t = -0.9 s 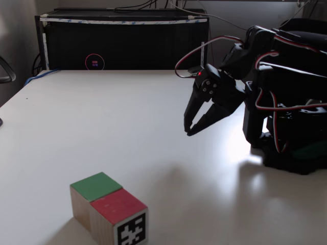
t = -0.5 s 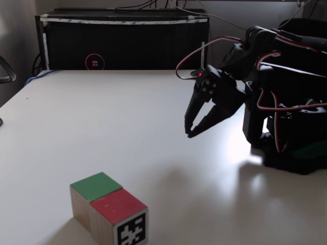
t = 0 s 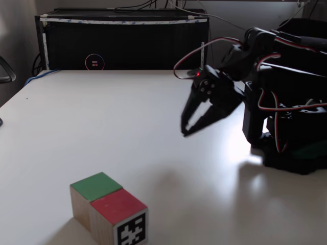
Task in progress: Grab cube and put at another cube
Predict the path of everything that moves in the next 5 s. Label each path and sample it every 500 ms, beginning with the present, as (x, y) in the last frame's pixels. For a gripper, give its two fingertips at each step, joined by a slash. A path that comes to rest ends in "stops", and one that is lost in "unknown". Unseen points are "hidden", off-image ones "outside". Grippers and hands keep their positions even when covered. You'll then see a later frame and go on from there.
green-topped wooden cube: (97, 202) (97, 202) (97, 202) (97, 202) (97, 202) (97, 202) (92, 172) (97, 157) (109, 165) (121, 173) (123, 177)
gripper: (186, 136)/(186, 136) (160, 104)/(147, 94) (134, 109)/(93, 101) (124, 149)/(70, 155) (117, 187)/(59, 207) (112, 199)/(66, 218) (107, 194)/(76, 205) (124, 140)/(89, 142) (135, 162)/(101, 169) (136, 173)/(103, 182) (135, 178)/(101, 189)

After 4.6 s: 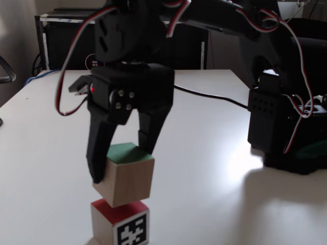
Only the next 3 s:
green-topped wooden cube: (124, 174) (122, 178) (121, 182) (120, 186) stops
gripper: (136, 173)/(103, 182) (135, 180)/(101, 190) (134, 181)/(100, 192) (135, 182)/(88, 197) (146, 105)/(89, 100) (176, 18)/(174, 11) (169, 128)/(169, 128)

